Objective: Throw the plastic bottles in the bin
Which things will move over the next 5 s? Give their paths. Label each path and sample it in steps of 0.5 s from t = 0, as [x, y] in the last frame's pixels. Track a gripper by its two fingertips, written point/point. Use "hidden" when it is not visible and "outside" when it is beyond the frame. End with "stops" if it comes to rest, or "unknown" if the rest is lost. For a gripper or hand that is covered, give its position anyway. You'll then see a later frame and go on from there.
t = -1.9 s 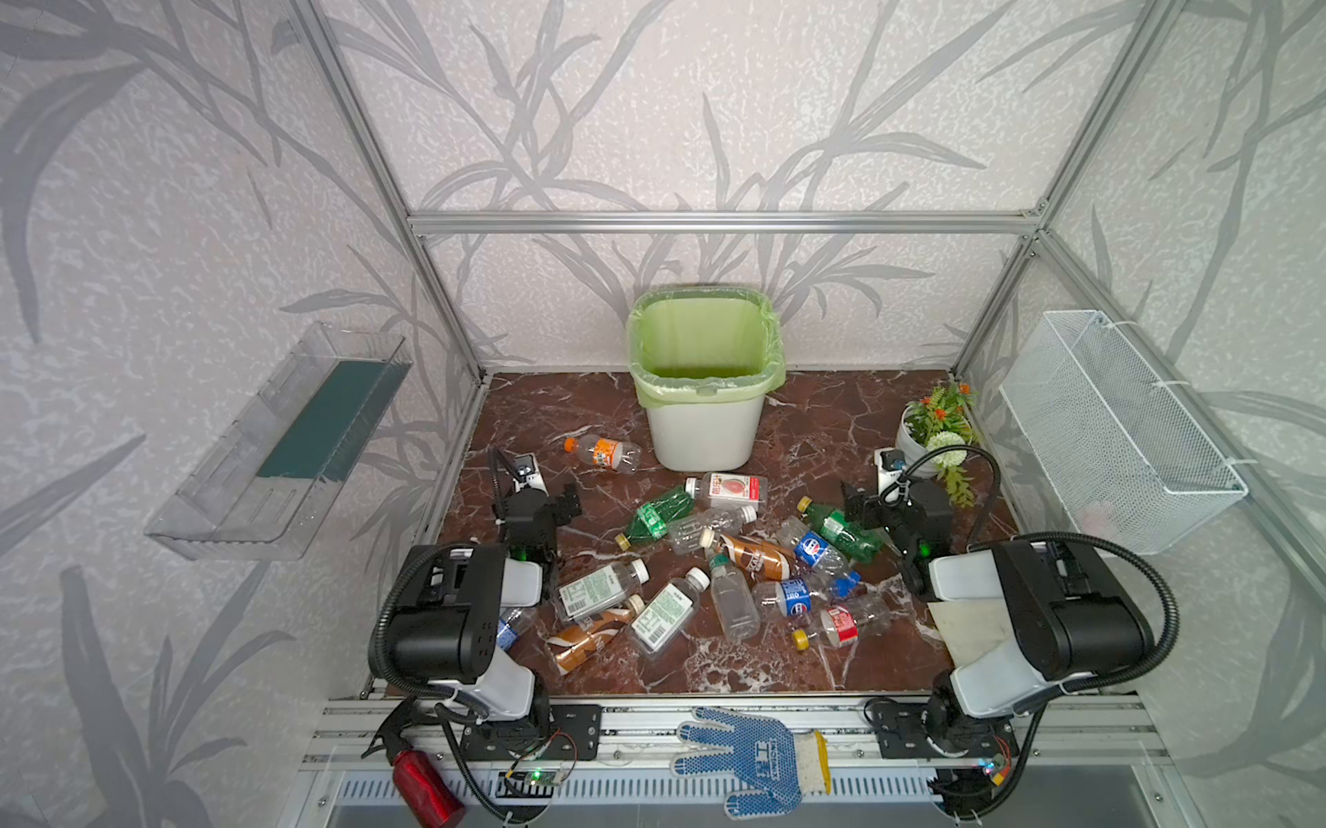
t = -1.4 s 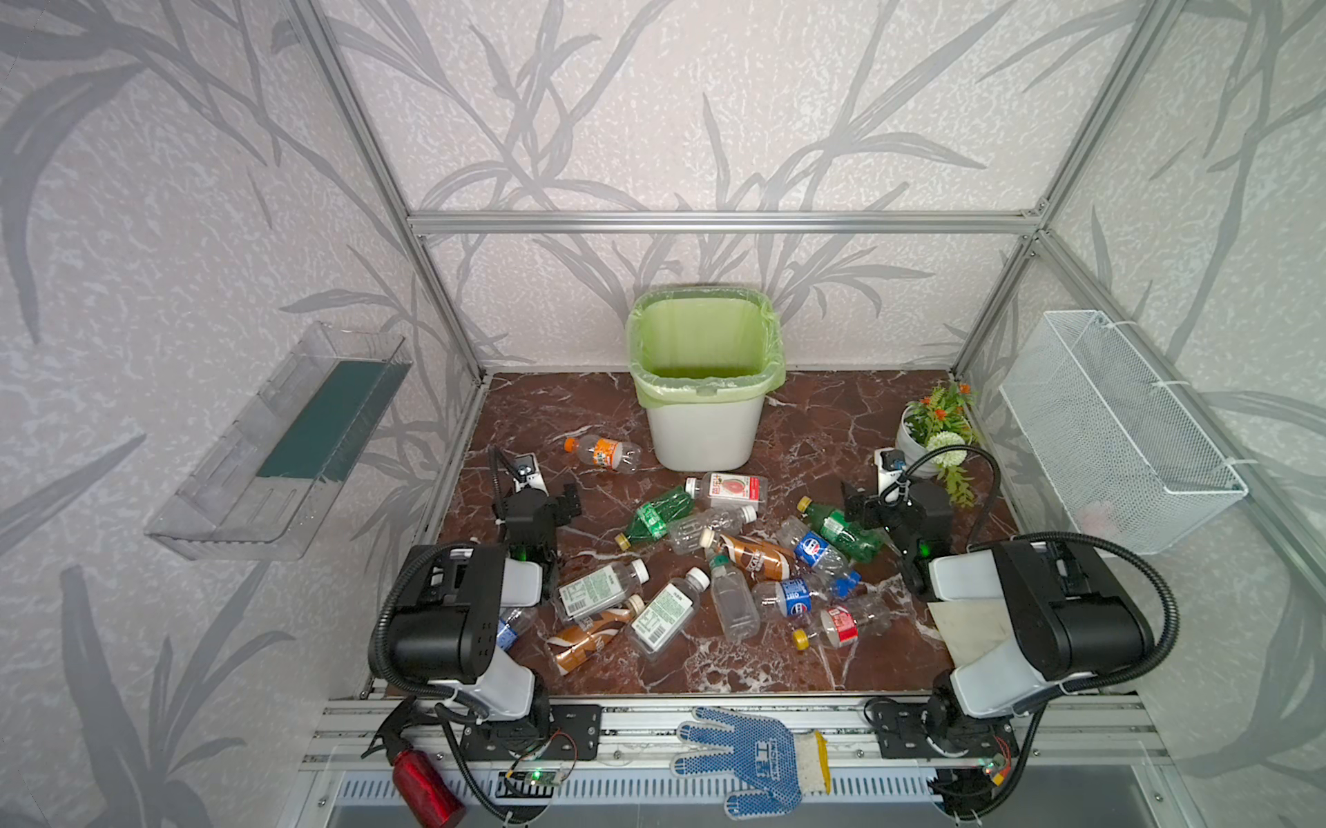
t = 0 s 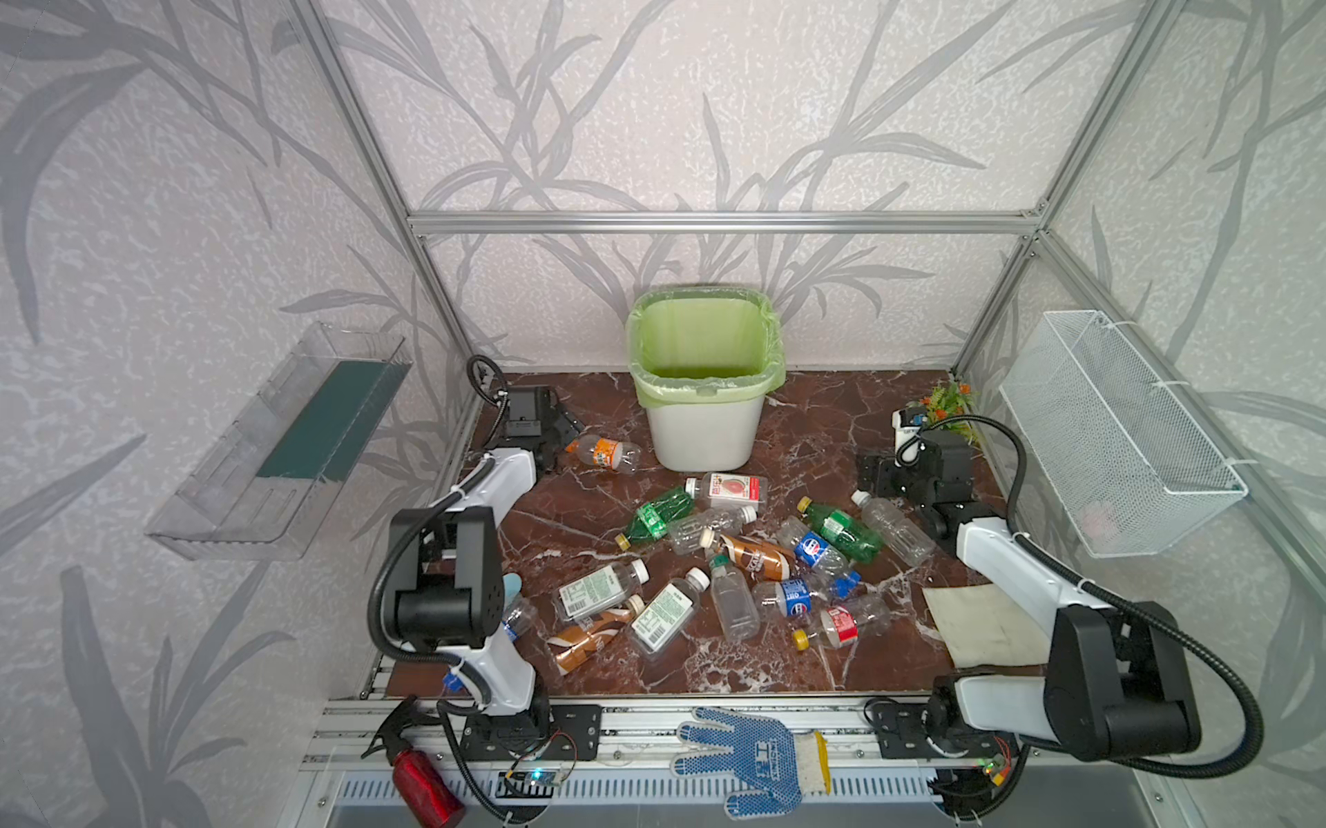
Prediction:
orange-label bottle: [603, 451] [603, 448] [603, 441] [548, 304] hidden hidden hidden hidden hidden hidden hidden
clear round bottle with white cap: [893, 528] [893, 528] [893, 528] [893, 528] [893, 528] [893, 528] [893, 528] [893, 529] [894, 529] [887, 503] [946, 304]
robot's left gripper: [543, 445]/[571, 417] [595, 460]/[611, 427] [605, 447]/[614, 426] [542, 304]/[556, 283] [630, 268]/[674, 246] [566, 241]/[629, 228] [570, 343]/[628, 333] [537, 381]/[591, 364] [533, 393]/[586, 374] [530, 409]/[582, 389] [527, 450]/[576, 427]
robot's right gripper: [857, 458]/[904, 457] [859, 468]/[907, 468] [865, 466]/[916, 467] [874, 457]/[926, 460] [874, 455]/[927, 458] [887, 469]/[941, 470] [880, 512]/[925, 504] [872, 515]/[913, 504] [870, 527]/[909, 516] [866, 498]/[895, 490] [924, 294]/[964, 290]

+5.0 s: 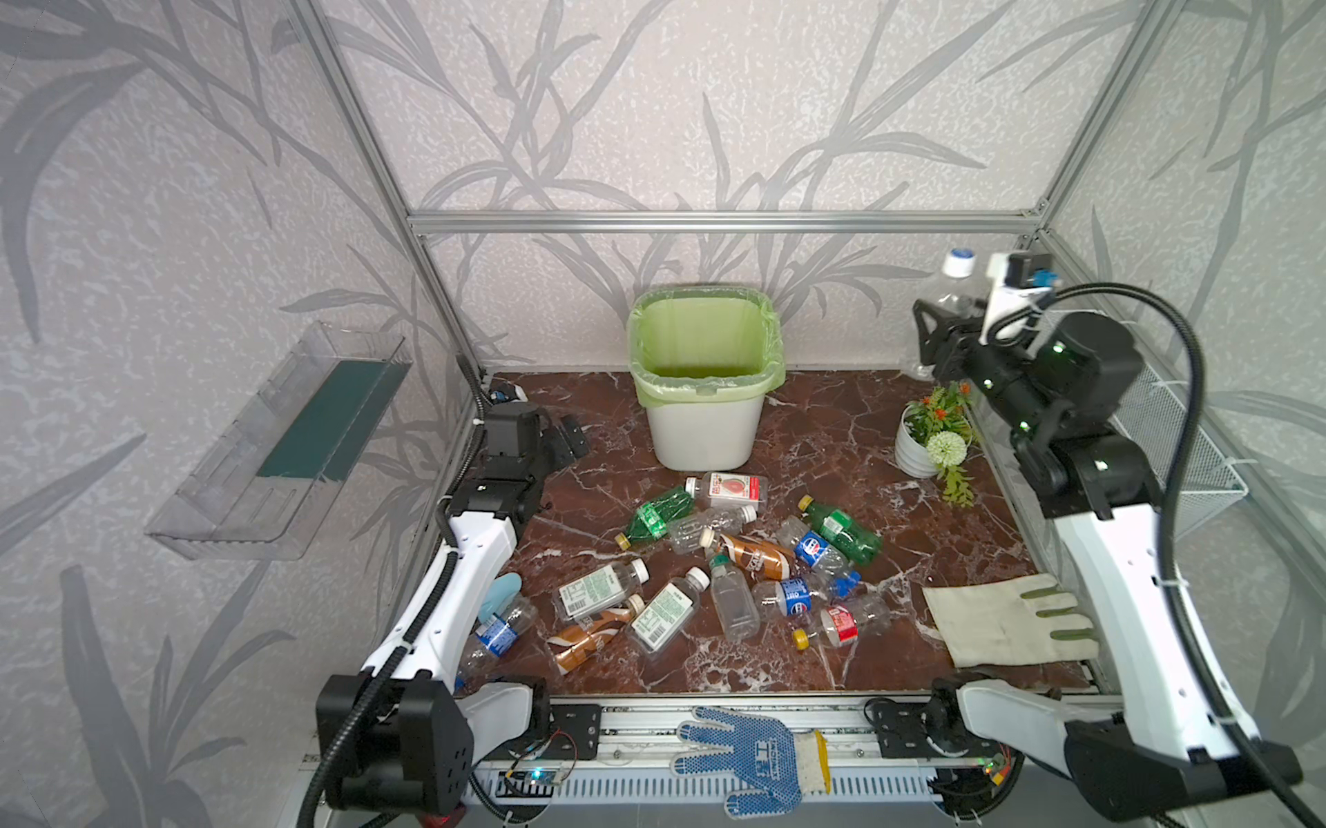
red-label bottle with yellow cap: [845, 621] [845, 621] [845, 621] [845, 621] [845, 621] [845, 621] [845, 621] [846, 622] [852, 622] [859, 539] [836, 354]
robot's left gripper: [526, 446]/[576, 424] [529, 459]/[578, 437] [535, 461]/[588, 445] [580, 463]/[631, 468] [635, 501]/[681, 526] [634, 517]/[681, 542] [626, 512]/[675, 535] [624, 511]/[674, 535] [619, 510]/[670, 533] [580, 514]/[636, 522] [564, 530]/[620, 529]
robot's right gripper: [913, 307]/[953, 302] [716, 311]/[753, 302] [796, 254]/[854, 239] [786, 351]/[840, 339] [822, 494]/[874, 487] [853, 551]/[904, 569] [847, 596]/[890, 629] [838, 605]/[872, 641] [844, 607]/[866, 632] [837, 517]/[862, 527] [881, 303]/[915, 294]

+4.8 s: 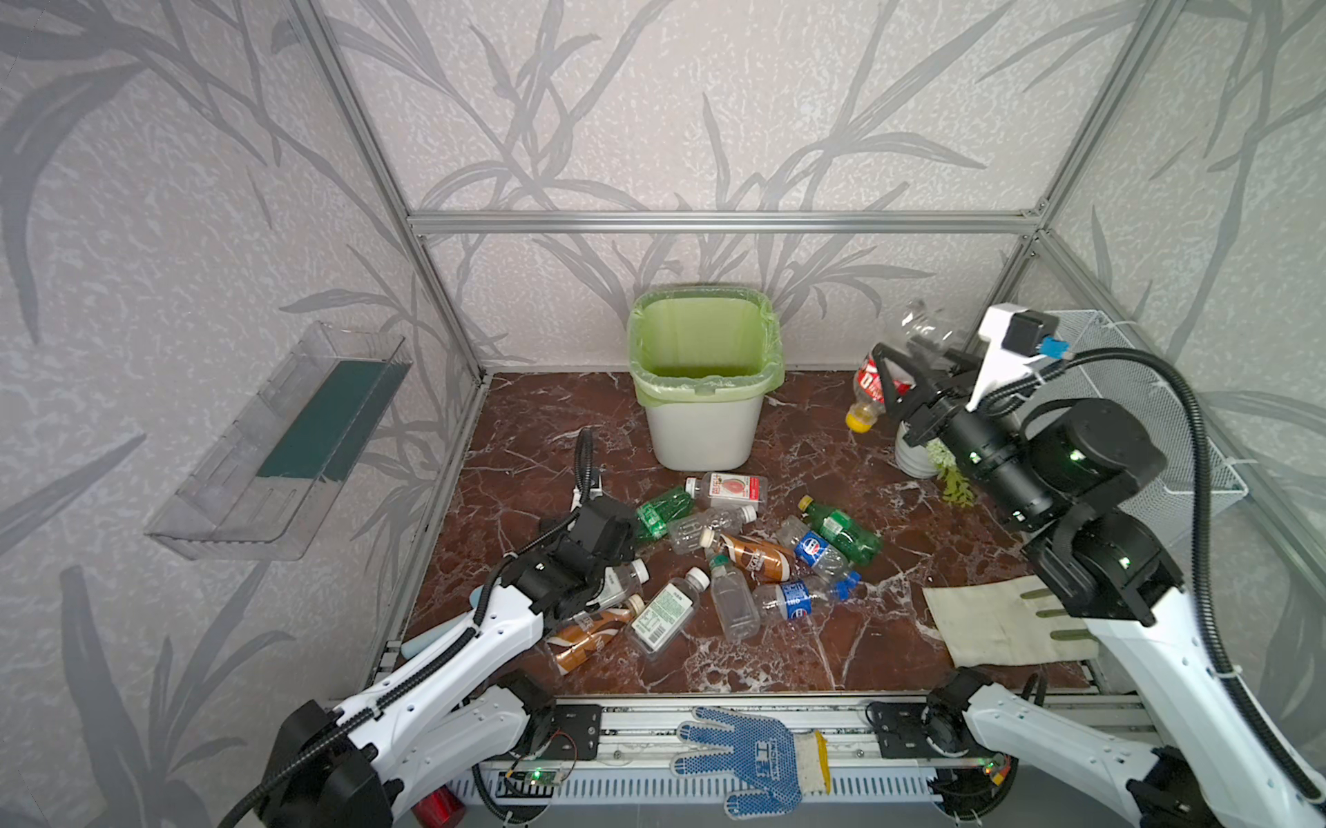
red-label bottle with yellow cap: [897, 366] [713, 329] hidden hidden hidden hidden hidden hidden hidden hidden hidden
green bottle: [657, 517] [657, 517] [657, 517] [657, 517] [657, 517] [657, 517] [653, 519] [623, 521] [605, 517] [604, 515] [597, 490]
robot's left gripper: [563, 522]/[621, 522] [564, 532]/[621, 531] [564, 529]/[621, 527] [609, 524]/[659, 541] [635, 497]/[674, 520] [636, 504]/[671, 530] [633, 511]/[656, 528] [595, 511]/[623, 521] [586, 507]/[627, 518] [589, 500]/[621, 508] [583, 479]/[611, 484]
robot's right gripper: [874, 349]/[906, 341] [700, 304]/[743, 295] [787, 269]/[844, 253] [823, 434]/[869, 437] [865, 480]/[907, 495] stops

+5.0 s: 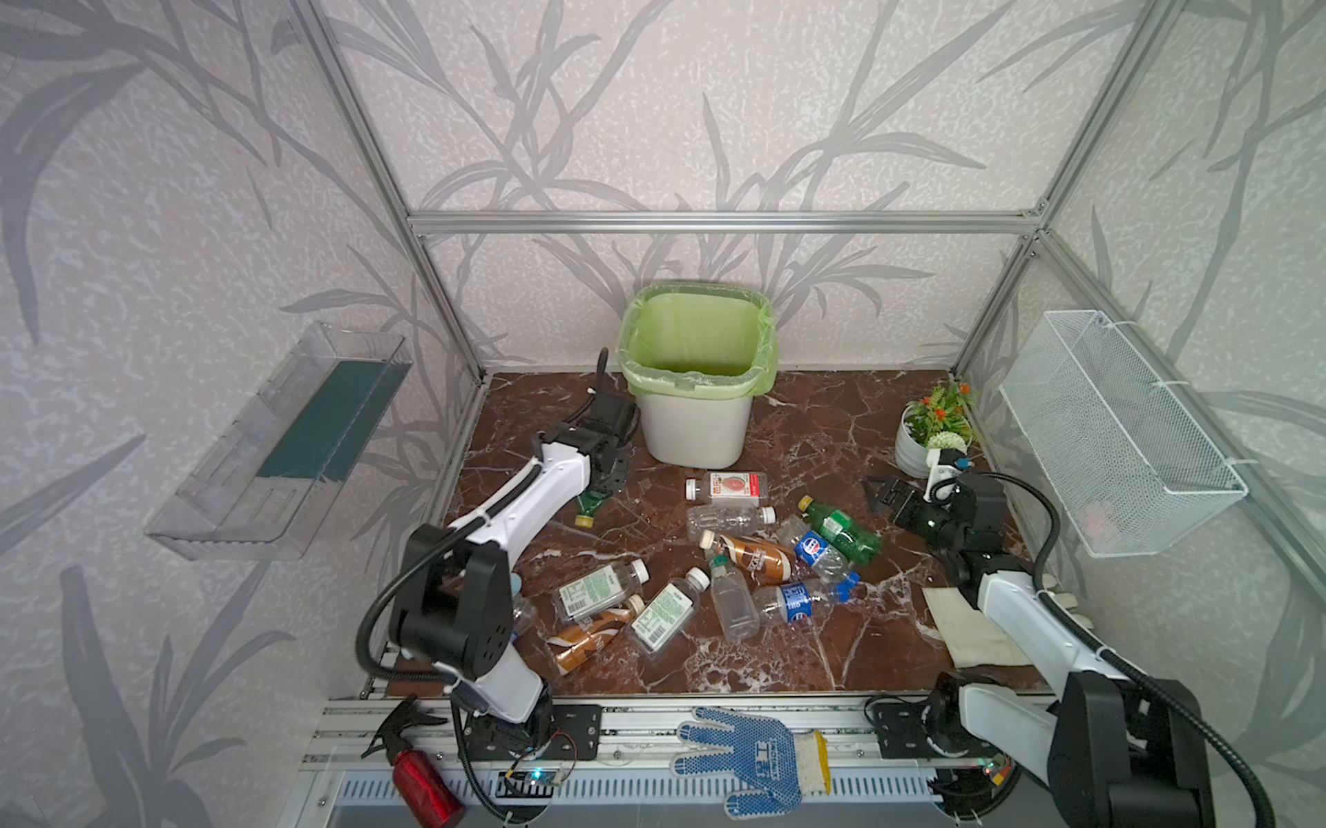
green bottle: [597, 486] [515, 295] hidden [696, 368] stops
brown bottle with cream cap: [748, 555] [748, 555] [748, 555] [748, 555] [748, 555] [748, 555] [748, 555] [748, 555] [748, 554] [749, 546] [779, 447]
robot's left gripper: [581, 471]/[609, 475] [500, 302]/[542, 299] [680, 316]/[737, 331] [573, 283]/[651, 296] [572, 448]/[633, 449] [521, 530]/[578, 508] [520, 541]/[576, 517] [527, 544]/[582, 521] stops
robot's right gripper: [865, 480]/[900, 498] [871, 475]/[905, 492] [875, 479]/[911, 497] [875, 495]/[913, 516] [841, 521]/[882, 528] [765, 531]/[792, 508] [748, 567]/[767, 532] [749, 575]/[766, 539] [749, 575]/[763, 539] [751, 570]/[761, 544] [750, 491]/[767, 463]

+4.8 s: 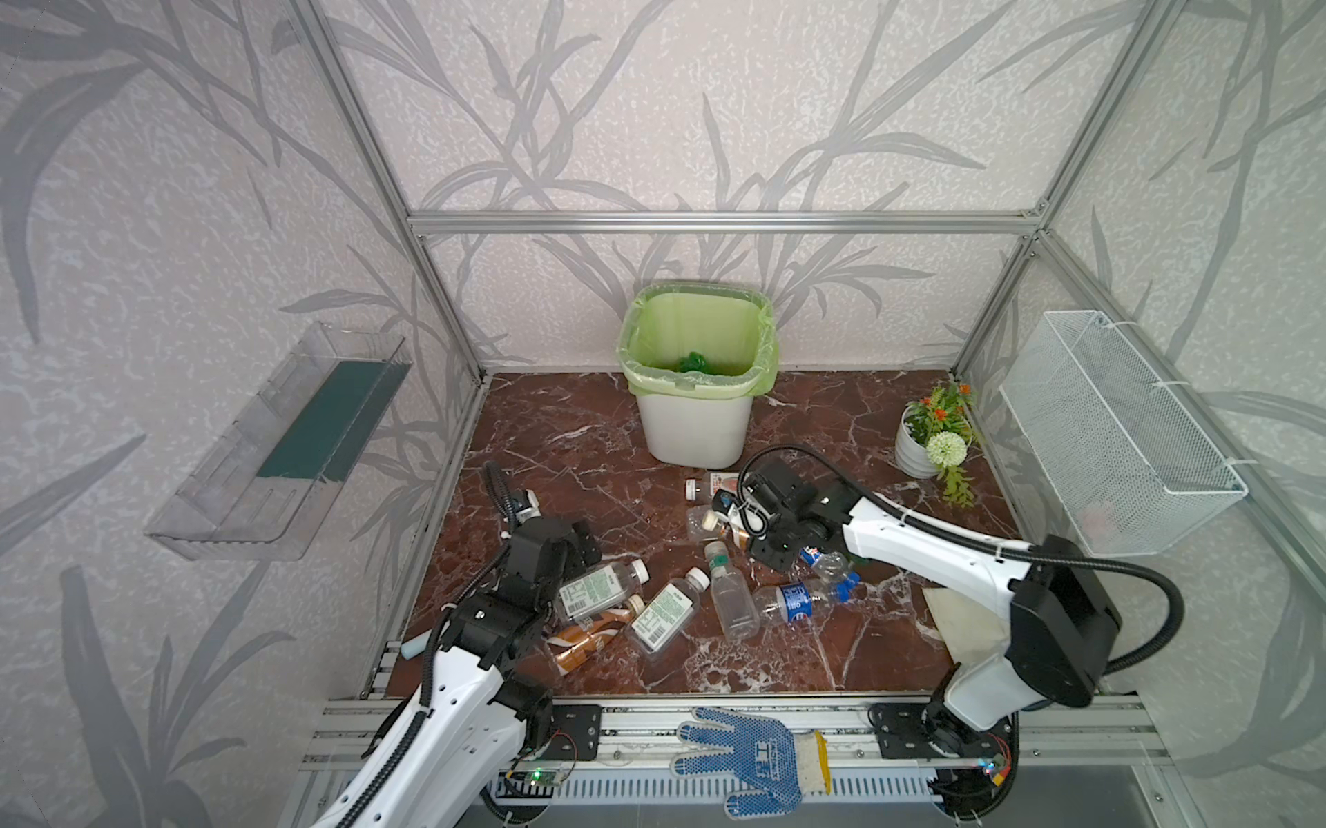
brown bottle with cream cap: [750, 536] [812, 345] [677, 352] hidden hidden hidden hidden hidden hidden hidden hidden
green bottle: [839, 530] [839, 530] [839, 530] [839, 530] [839, 530] [839, 530] [839, 530] [843, 517] [847, 502] [885, 408] [808, 324]
robot's left gripper: [530, 548]/[584, 525] [537, 549]/[590, 527] [540, 549]/[593, 528] [543, 543]/[598, 527] [569, 537]/[626, 536] [581, 528]/[637, 530] [581, 526]/[637, 527] [577, 529]/[633, 531] stops
robot's right gripper: [752, 557]/[763, 531] [797, 375]/[829, 346] [696, 342]/[741, 321] [784, 286]/[842, 263] [803, 442]/[852, 434] [820, 510]/[862, 498] [827, 526]/[863, 511] [827, 532]/[863, 514] [828, 528]/[856, 514] [843, 413]/[876, 401] [764, 256]/[798, 244]

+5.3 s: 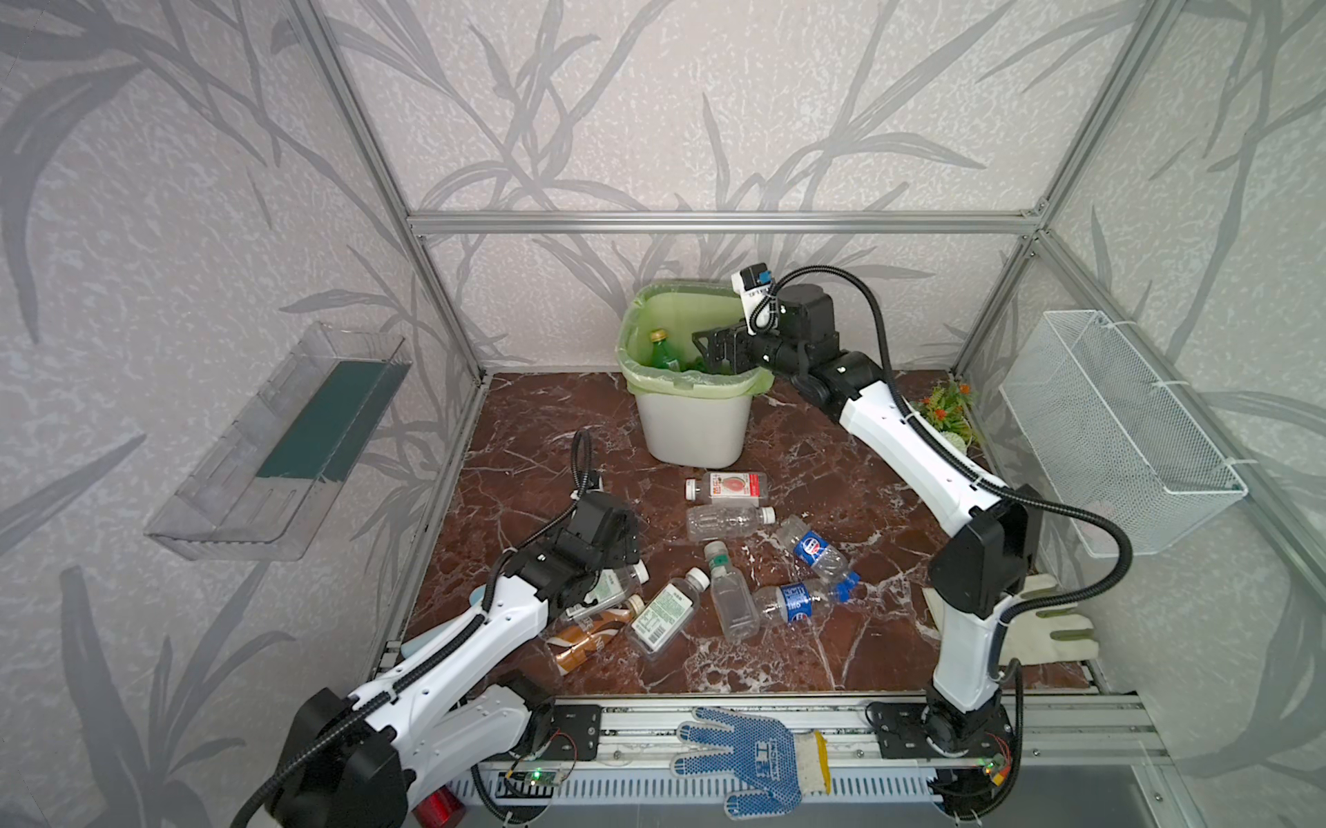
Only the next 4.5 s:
blue-label bottle with blue cap: [816, 553] [816, 553] [816, 553] [819, 549] [825, 538] [833, 501] [849, 301] hidden hidden hidden
robot's left gripper: [572, 532]/[628, 530] [578, 529]/[633, 528] [576, 534]/[632, 533] [576, 535]/[631, 534] [574, 537]/[629, 536] [572, 536]/[627, 534] [570, 537]/[625, 534] [574, 538]/[629, 536] [580, 533]/[635, 536] [664, 515]/[710, 548]
robot's right gripper: [695, 333]/[740, 319] [793, 320]/[851, 301] [795, 511]/[844, 494] [793, 555]/[835, 531] [802, 551]/[829, 532] [810, 509]/[834, 498] [892, 268]/[927, 263] [696, 334]/[742, 324] [770, 319]/[822, 307] [850, 444]/[895, 454]

